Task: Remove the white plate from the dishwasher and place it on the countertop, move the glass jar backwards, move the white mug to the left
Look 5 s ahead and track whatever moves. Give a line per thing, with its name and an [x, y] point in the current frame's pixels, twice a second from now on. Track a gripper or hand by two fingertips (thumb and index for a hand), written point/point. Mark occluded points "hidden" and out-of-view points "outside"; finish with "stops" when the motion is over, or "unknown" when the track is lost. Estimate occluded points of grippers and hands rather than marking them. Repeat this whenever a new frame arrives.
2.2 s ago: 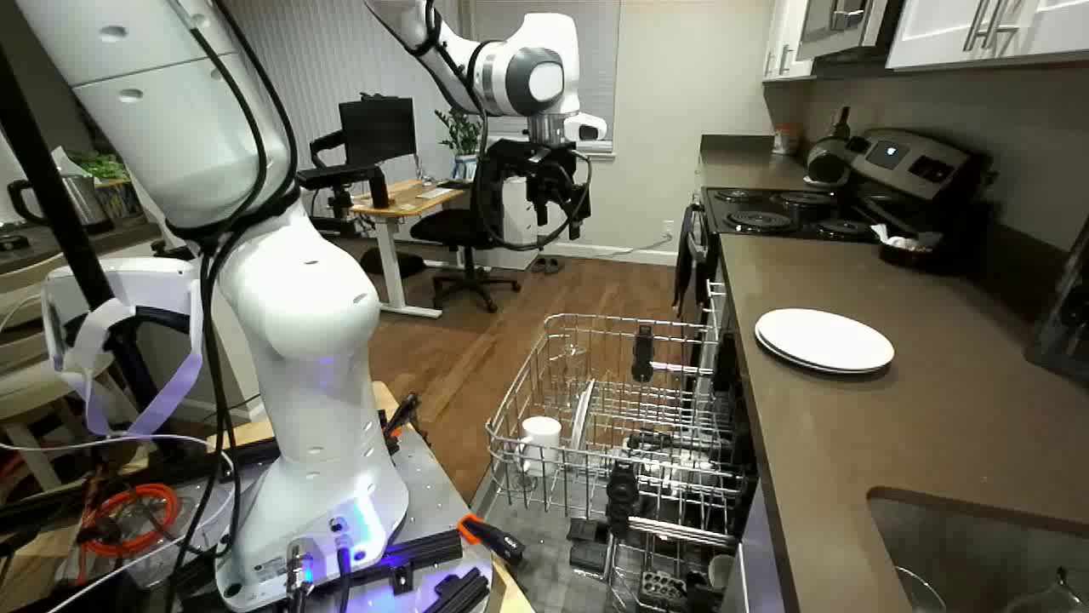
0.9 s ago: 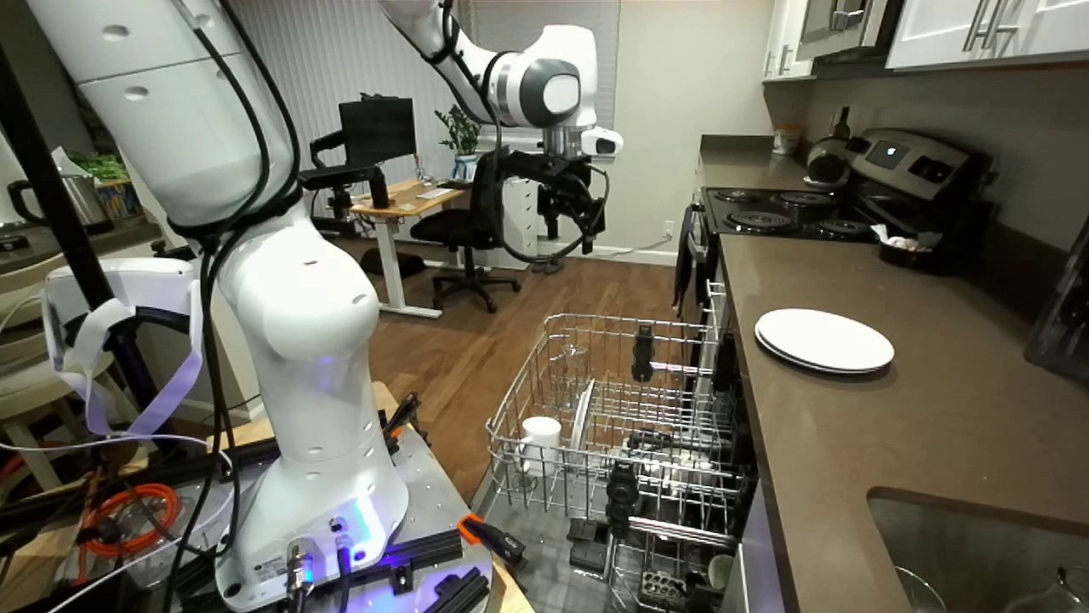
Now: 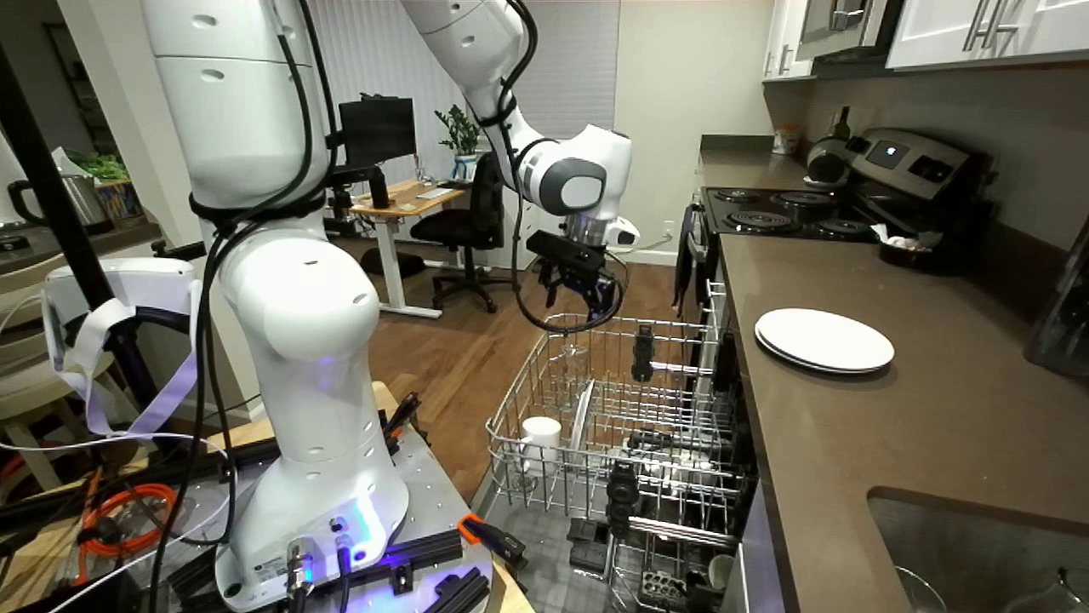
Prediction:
white plate: [582, 421] [582, 421] [582, 421] [582, 421] [582, 421] [582, 421] [582, 421] [581, 415] [581, 408] [574, 391] [575, 371]
gripper: [587, 326]/[551, 308] [578, 344]/[542, 324] [580, 370]/[541, 354] [595, 398]/[562, 383] [587, 397]/[566, 386] [588, 390]/[575, 383] [588, 393]/[566, 380] [582, 392]/[577, 389] [586, 389]/[583, 387] [581, 358]/[578, 356] [580, 335]/[577, 334]

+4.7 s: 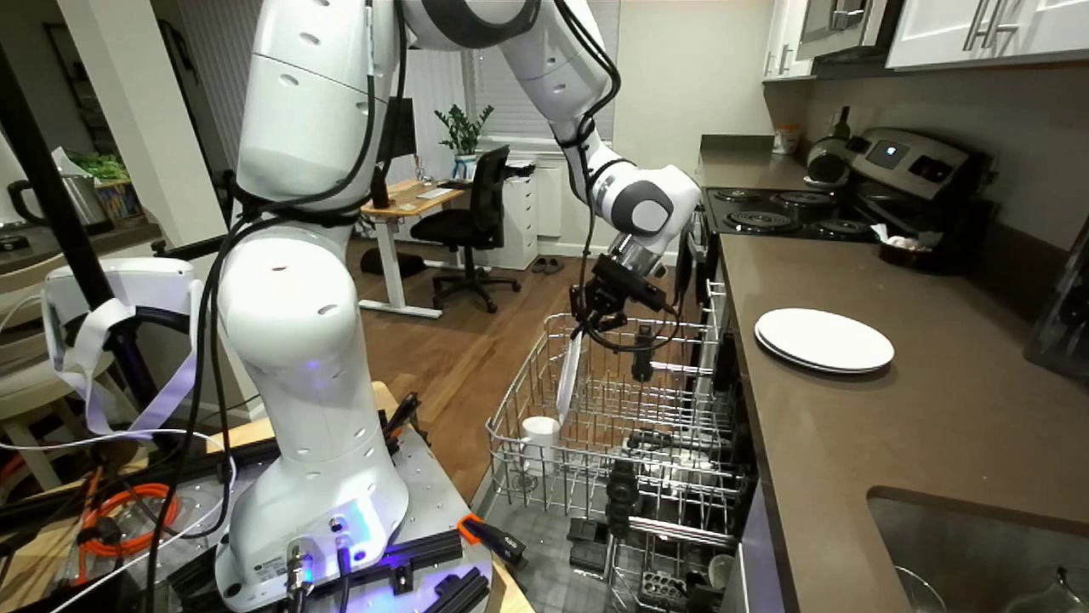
white plate: [568, 376] [581, 367] [609, 425] [597, 429] [597, 429] [597, 429] [597, 429] [597, 426] [597, 418] [597, 397] [603, 379]
gripper: [576, 342]/[573, 340] [585, 333]/[582, 332] [598, 318]/[595, 318] [589, 336]/[573, 330] [593, 377]/[561, 359] [603, 394]/[564, 380] [599, 403]/[574, 396] [589, 403]/[583, 401] [593, 391]/[588, 389] [592, 368]/[587, 367] [596, 349]/[590, 348]

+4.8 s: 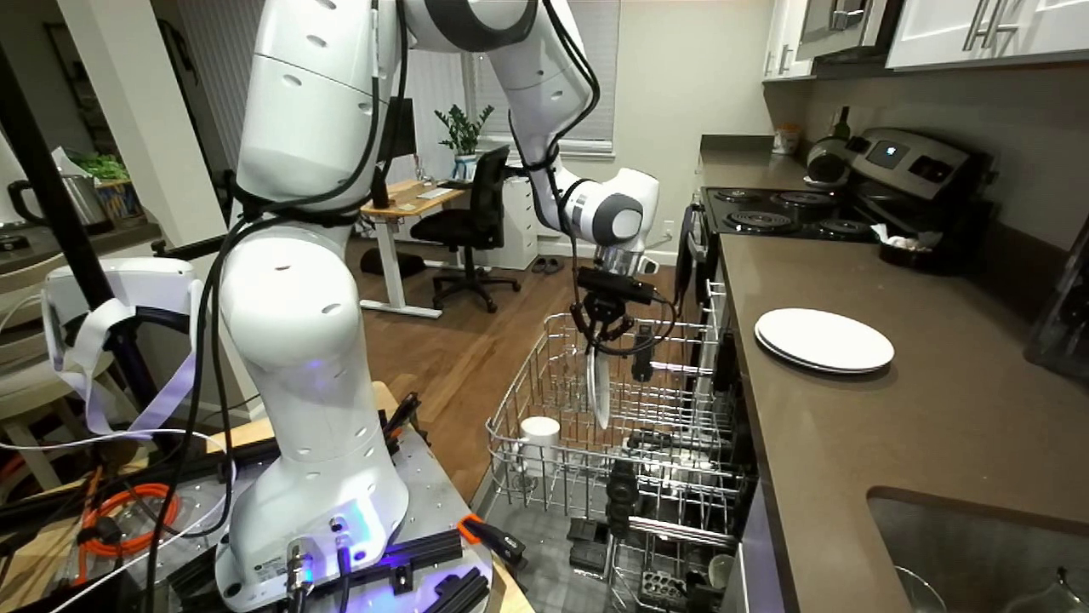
white plate: [599, 383] [609, 372] [627, 365] [647, 358] [650, 337] [648, 316] [646, 320] [658, 319] [689, 307] [721, 303] [752, 300]
gripper: [593, 355]/[588, 354] [599, 344]/[593, 343] [608, 338]/[603, 339] [625, 333]/[620, 335] [624, 312]/[619, 315] [620, 294]/[616, 297] [619, 299]/[615, 301] [628, 301]/[624, 304] [653, 287]/[650, 291] [684, 275]/[681, 280] [713, 288]/[709, 293]

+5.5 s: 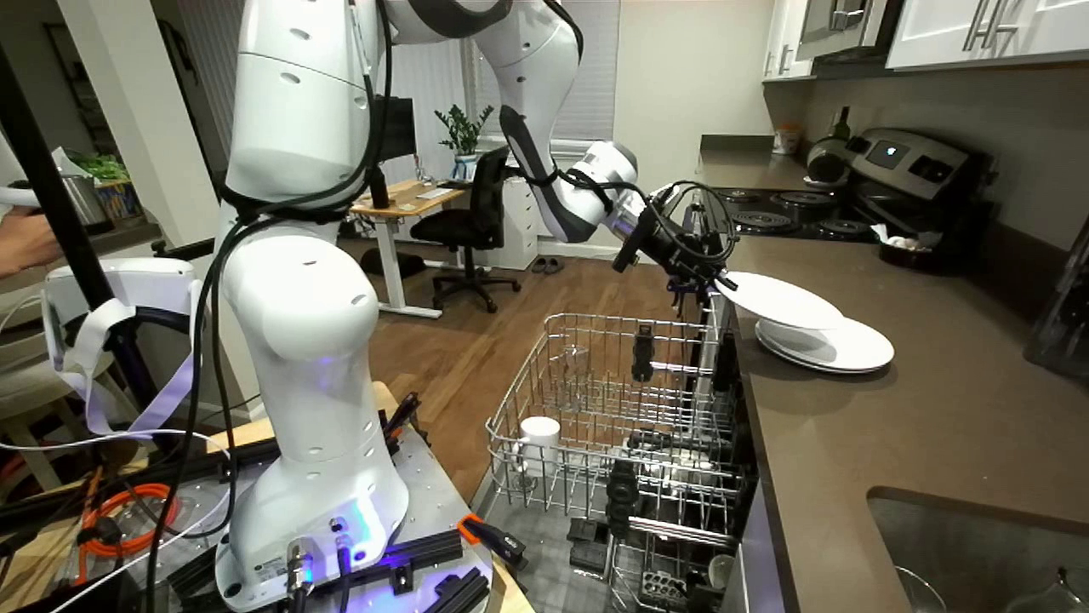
white plate: [778, 301] [806, 313] [817, 321] [827, 329] [818, 329] stops
human hand: [34, 208]/[68, 216] [66, 221]/[108, 223] [67, 224]/[109, 226] [66, 226]/[107, 229] [29, 213]/[64, 219] [9, 205]/[43, 212] [8, 204]/[43, 211] outside outside outside outside
gripper: [736, 289]/[732, 294] [765, 299]/[761, 304] [785, 309]/[780, 313] [796, 308]/[782, 320] [795, 296]/[766, 322] [775, 290]/[747, 316] [766, 300]/[736, 323] [714, 278]/[680, 300] [641, 272]/[606, 293] [626, 288]/[591, 303] [626, 308]/[590, 316]

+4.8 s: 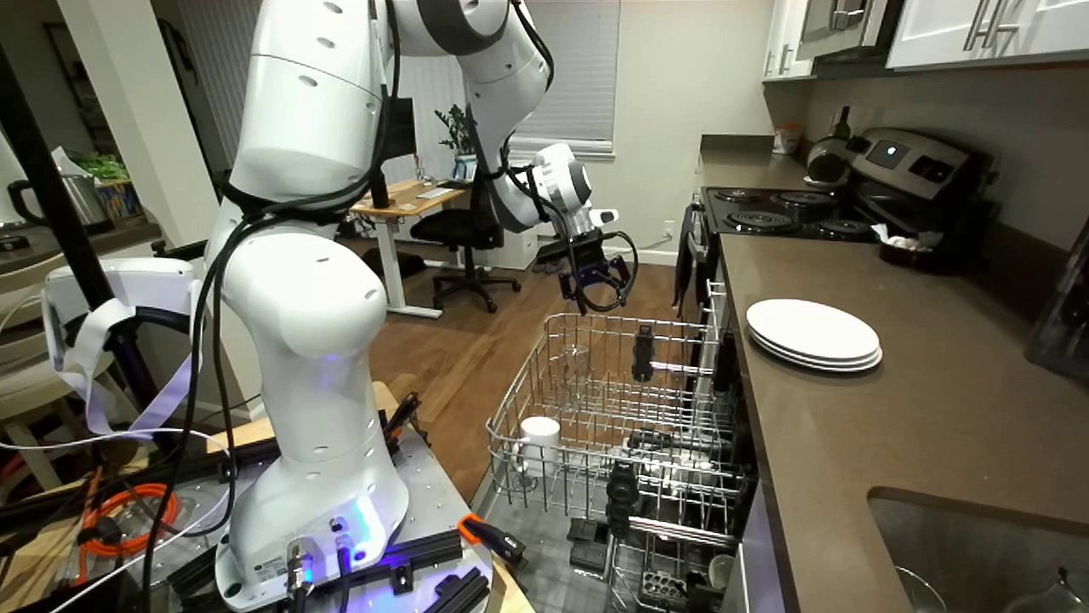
gripper: [623, 306]/[587, 314] [625, 307]/[589, 315] [612, 320]/[579, 320] [600, 331]/[567, 324] [592, 343]/[559, 333] [590, 350]/[557, 340] [589, 360]/[557, 350] [588, 370]/[556, 359] [589, 372]/[560, 362] [592, 367]/[561, 359] [588, 351]/[557, 346]

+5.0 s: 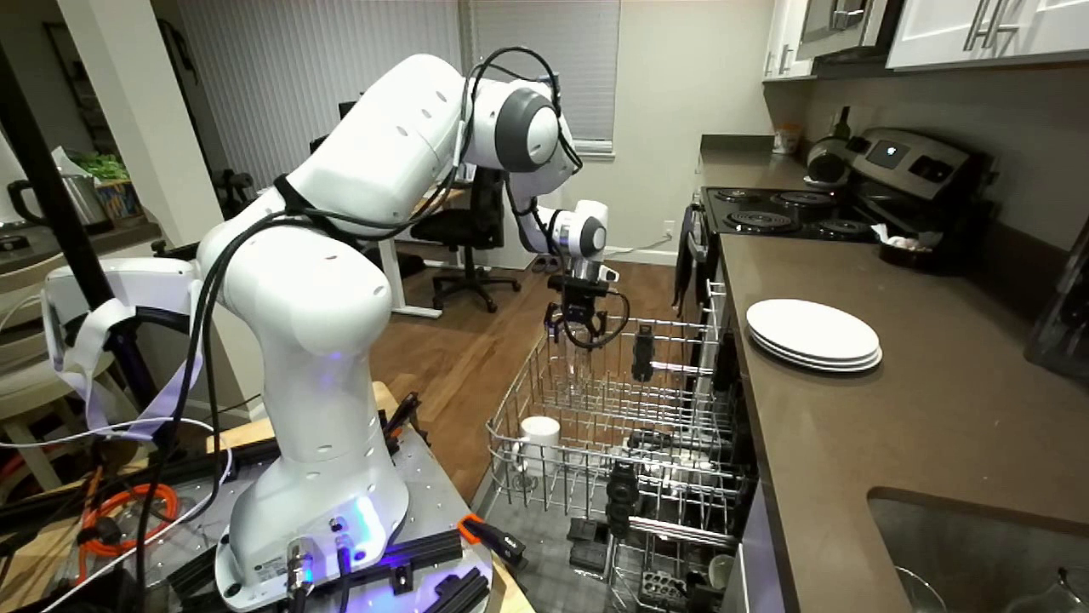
clear glass jar: [577, 361] [575, 343] [597, 334] [631, 347] [642, 346] [653, 350] [662, 358] [668, 369] [669, 380] [670, 387] [670, 392]
human hand: outside outside outside outside [2, 208]/[25, 216] [9, 219]/[42, 227] [16, 233]/[55, 243] [23, 246]/[63, 256] [25, 256]/[65, 268] [19, 265]/[53, 279] [15, 271]/[46, 286]
gripper: [588, 351]/[557, 346] [586, 332]/[554, 327] [610, 324]/[579, 320] [642, 338]/[611, 332] [656, 338]/[625, 332] [668, 343]/[637, 336] [678, 351]/[647, 342] [682, 362]/[652, 351] [684, 372]/[655, 359] [685, 379]/[655, 365] [687, 383]/[659, 368]

